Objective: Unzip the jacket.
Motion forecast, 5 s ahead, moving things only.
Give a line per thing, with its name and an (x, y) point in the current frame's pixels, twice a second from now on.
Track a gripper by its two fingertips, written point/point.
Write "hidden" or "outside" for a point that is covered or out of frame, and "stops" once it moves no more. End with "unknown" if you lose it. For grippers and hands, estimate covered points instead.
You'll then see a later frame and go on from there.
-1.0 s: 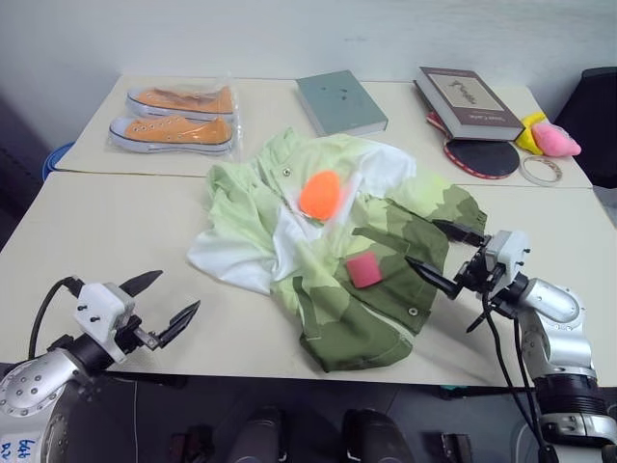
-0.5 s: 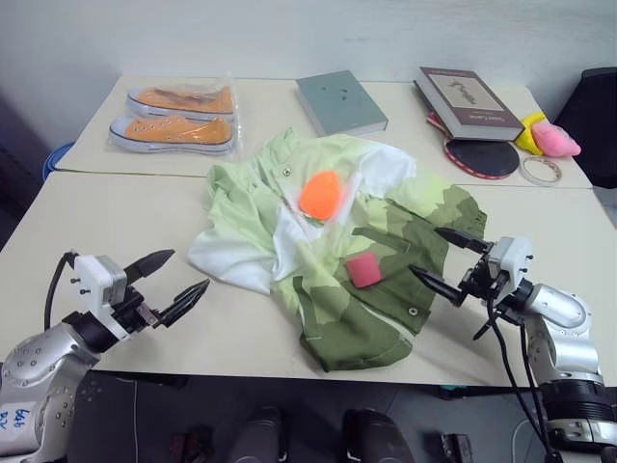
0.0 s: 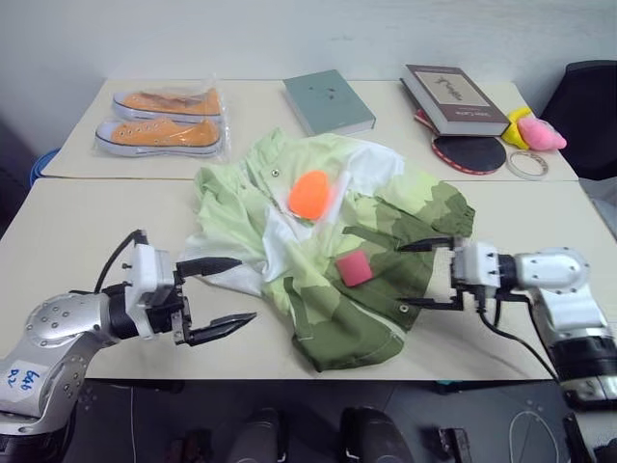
green and white jacket: (327, 236) (332, 235) (332, 235) (327, 235) (328, 236) (336, 239) (343, 241) (344, 274) (344, 281) (345, 280) (336, 278)
pink foam block: (354, 268) (349, 276) (397, 266) (538, 245) (530, 259) (537, 262) (545, 264) (548, 266) (548, 266) (551, 265) (541, 259)
orange plush carrot: (309, 195) (315, 195) (316, 195) (309, 195) (311, 195) (318, 195) (326, 196) (335, 233) (335, 233) (335, 233) (327, 234)
left gripper: (242, 261)/(256, 314) (251, 268)/(266, 318) (256, 271)/(271, 320) (258, 261)/(271, 310) (228, 244)/(245, 282) (234, 266)/(245, 289) (241, 288)/(245, 295) (270, 398)/(275, 402) (229, 375)/(231, 410) (261, 231)/(273, 275) (277, 243)/(287, 280)
right gripper: (396, 249)/(398, 300) (347, 259)/(354, 291) (399, 259)/(398, 274) (544, 237)/(533, 252) (544, 228)/(512, 259) (456, 276)/(437, 296) (367, 325)/(362, 333) (465, 296)/(465, 305) (468, 286)/(461, 319) (355, 225)/(339, 255) (334, 234)/(322, 251)

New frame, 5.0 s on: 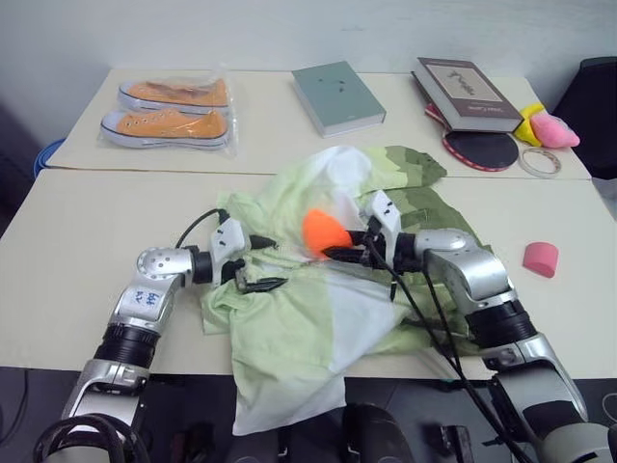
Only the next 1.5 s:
orange plush carrot: (327, 234) (400, 228) (476, 227) (497, 240)
left gripper: (277, 243)/(287, 280) (260, 245)/(274, 280) (243, 244)/(259, 278) (212, 237)/(229, 275)
right gripper: (334, 234)/(322, 251) (413, 230)/(395, 244) (498, 224)/(468, 243) (577, 201)/(528, 235)

